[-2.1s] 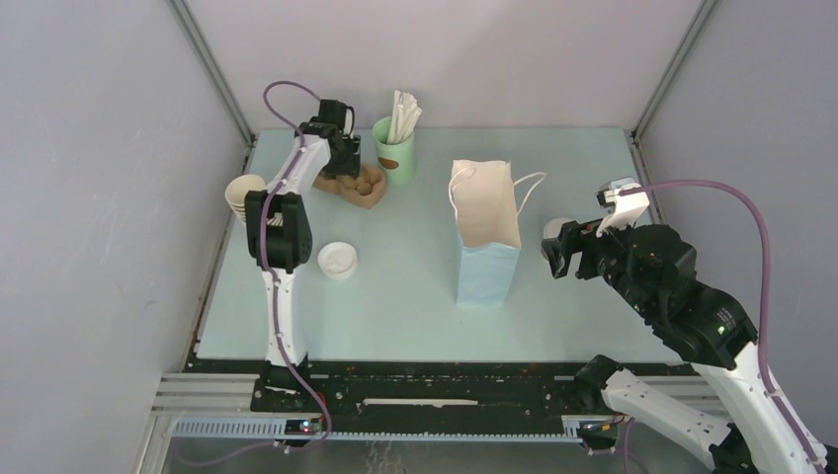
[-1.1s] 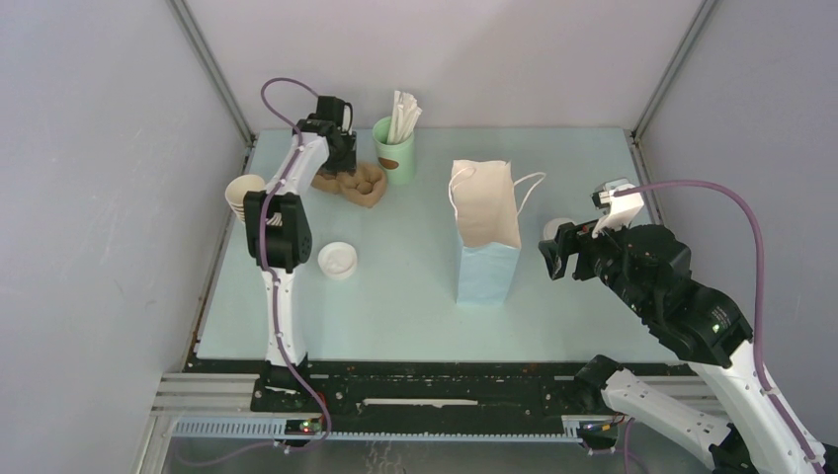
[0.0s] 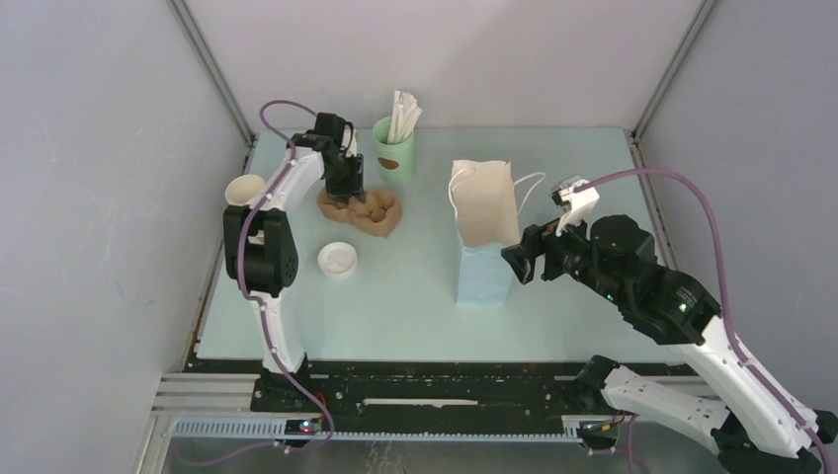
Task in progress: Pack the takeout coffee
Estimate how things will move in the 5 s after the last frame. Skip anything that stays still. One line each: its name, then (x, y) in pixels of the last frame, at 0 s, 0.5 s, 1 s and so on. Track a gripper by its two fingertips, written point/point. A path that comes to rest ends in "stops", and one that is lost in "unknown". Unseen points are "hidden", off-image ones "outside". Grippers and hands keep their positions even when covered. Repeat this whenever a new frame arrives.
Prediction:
robot's right gripper: (502, 251)/(533, 235) (499, 248)/(530, 233) (497, 248)/(527, 233) (470, 244)/(501, 222) (371, 279)/(377, 244) (363, 246)/(362, 231) (370, 234)/(369, 221) (370, 236)/(368, 220) (370, 238)/(368, 221) (374, 231)/(372, 218) (370, 227)/(370, 227)

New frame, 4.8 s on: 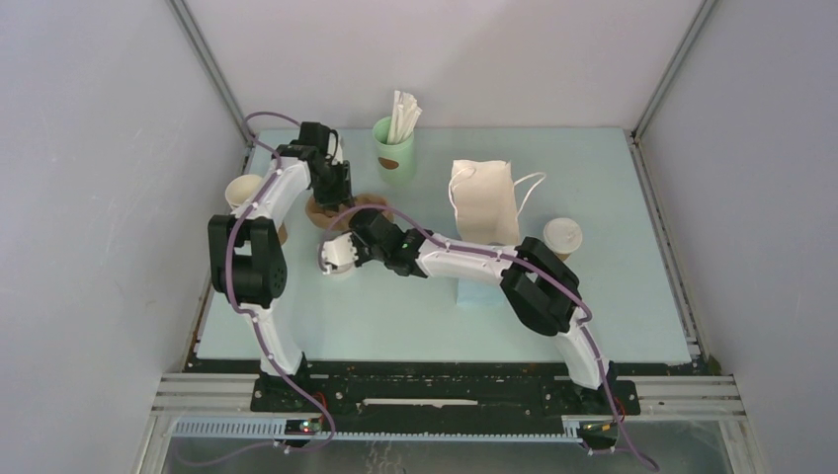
brown pulp cup carrier: (351, 215) (352, 217) (353, 219) (354, 220) (354, 220) (354, 220) (356, 220) (361, 221) (366, 222) stops
brown pulp cup carrier: (351, 217) (352, 220) (353, 222) (354, 223) (354, 223) (354, 223) (356, 223) (361, 224) (366, 225) stops
robot's left gripper: (341, 209)/(353, 207) (311, 172)/(344, 165) (281, 213)/(312, 198) (341, 268)/(354, 249) (349, 247)/(357, 233) (350, 248)/(358, 232) (349, 246)/(357, 231) (351, 245)/(359, 231) (340, 244)/(350, 229) (342, 215)/(347, 206) (339, 207)/(344, 195)

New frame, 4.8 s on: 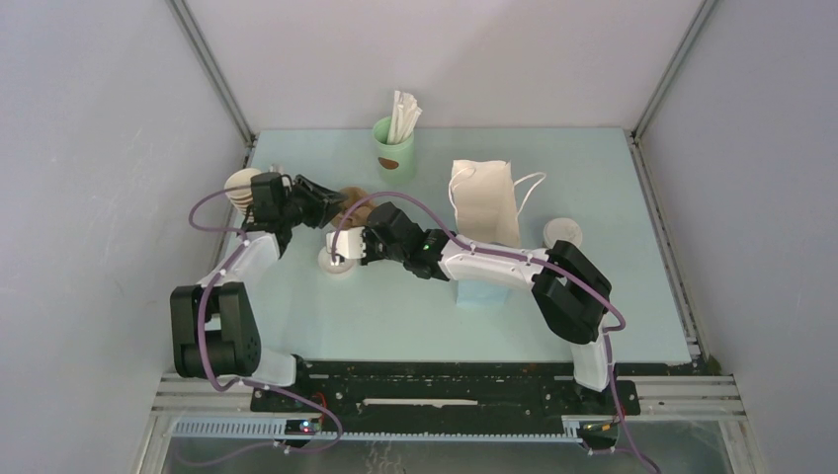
robot's left gripper: (341, 207)/(345, 196) (343, 216)/(348, 207) (345, 226)/(351, 219) (343, 221)/(348, 214) (344, 215)/(349, 208) (340, 212)/(355, 200) (351, 210)/(371, 208) (356, 208)/(372, 207) (359, 214)/(372, 213) (359, 216)/(373, 216) (359, 209)/(371, 209)

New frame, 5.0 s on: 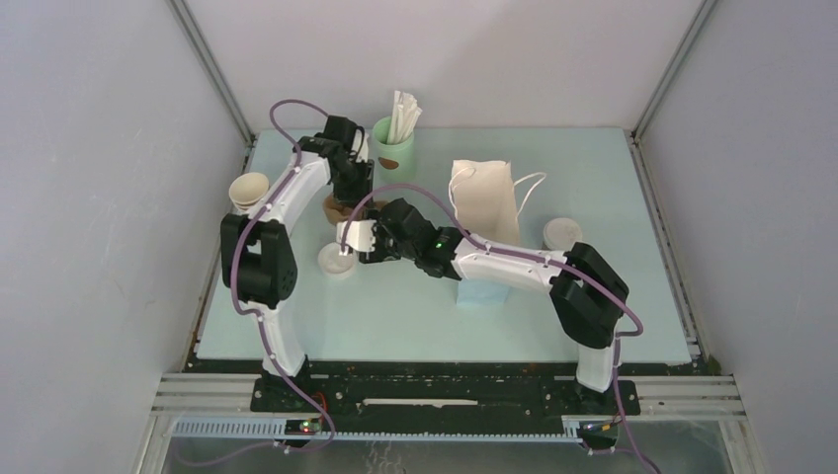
brown pulp cup carrier: (365, 216) (364, 211) (364, 212) (363, 212) (363, 213) (363, 214) (363, 214) (362, 212) (366, 212) (364, 209) (358, 194)
robot's left gripper: (359, 207)/(371, 207) (358, 202)/(371, 202) (356, 203)/(369, 202) (356, 203)/(369, 203) (355, 205)/(368, 204) (356, 205)/(368, 204) (355, 205)/(368, 205) (355, 204)/(367, 204) (364, 202)/(376, 201) (355, 201)/(367, 201) (351, 189)/(364, 188)
robot's right gripper: (377, 241)/(379, 217) (377, 258)/(377, 230) (371, 265)/(369, 247) (366, 247)/(365, 228) (379, 252)/(379, 231) (364, 272)/(362, 250) (366, 263)/(366, 243) (372, 257)/(372, 238) (377, 264)/(378, 245) (363, 261)/(368, 232) (360, 249)/(371, 213)

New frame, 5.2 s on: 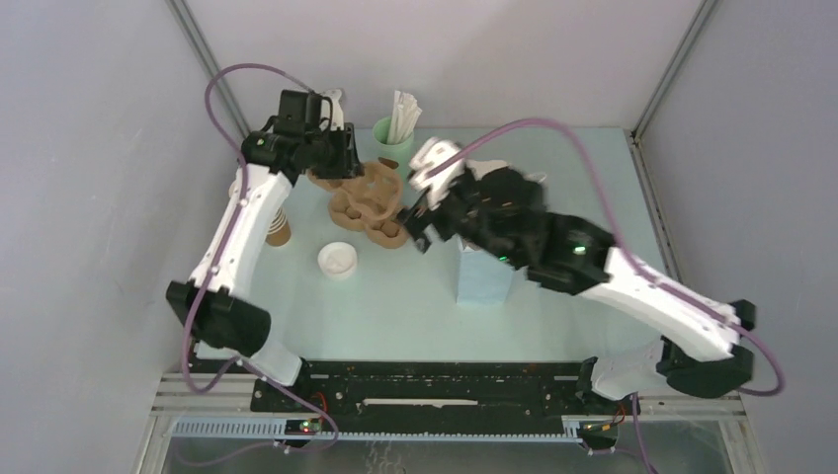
brown pulp cup carrier: (356, 185) (348, 182) (373, 207) (420, 198) (441, 209) (443, 223) (444, 232) (441, 247) (434, 245) (432, 240) (427, 242)
light blue paper bag: (486, 233) (486, 233) (486, 233) (475, 237) (469, 240) (466, 242) (463, 244) (463, 247) (462, 250) (461, 253) (454, 251)
robot's left gripper: (348, 172)/(362, 172) (345, 179)/(360, 186) (368, 198)/(380, 208) (414, 180)/(424, 195) (435, 199)/(434, 211) (432, 213)/(432, 215) (436, 220)/(436, 220) (432, 238)/(437, 240) (426, 235)/(431, 237) (422, 224)/(428, 227) (418, 232)/(426, 236)
robot's right gripper: (395, 211)/(425, 173) (531, 179)/(565, 177) (508, 198)/(528, 199) (479, 185)/(479, 185) (470, 184)/(470, 184) (465, 189)/(465, 189) (459, 201)/(459, 201) (452, 207)/(452, 207) (453, 218)/(453, 218) (446, 229)/(446, 229) (446, 230)/(446, 230)

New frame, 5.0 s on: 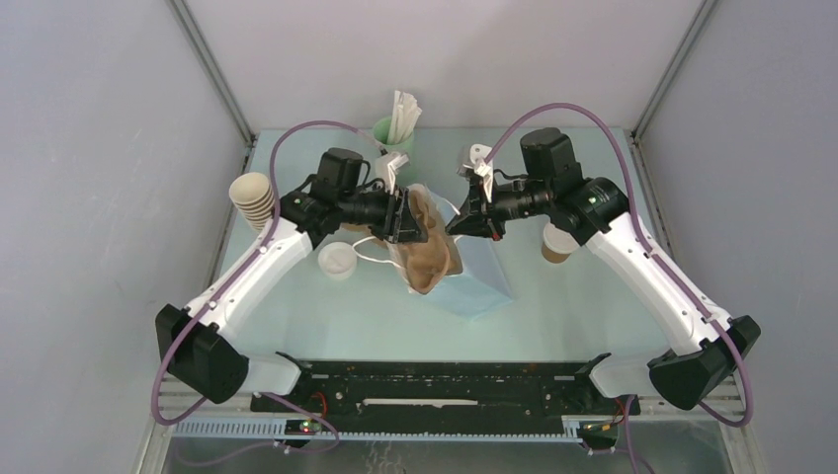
light blue paper bag: (453, 251) (453, 252) (453, 253) (453, 251) (452, 250) (451, 246) (450, 239) (451, 234) (451, 230) stops
robot's left gripper: (418, 233)/(426, 237) (420, 235)/(429, 239) (417, 238)/(425, 241) (416, 236)/(424, 239) (419, 234)/(427, 236) (412, 234)/(421, 237) (406, 234)/(416, 235) (408, 223)/(419, 224) (409, 216)/(420, 217) stops
robot's right gripper: (446, 230)/(446, 230) (442, 232)/(442, 232) (444, 234)/(444, 234) (444, 235)/(444, 235) (443, 240)/(443, 240) (438, 230)/(455, 217) (457, 238)/(481, 229) (461, 239)/(476, 236) (458, 232)/(476, 229) (466, 235)/(483, 232) (476, 239)/(481, 239)

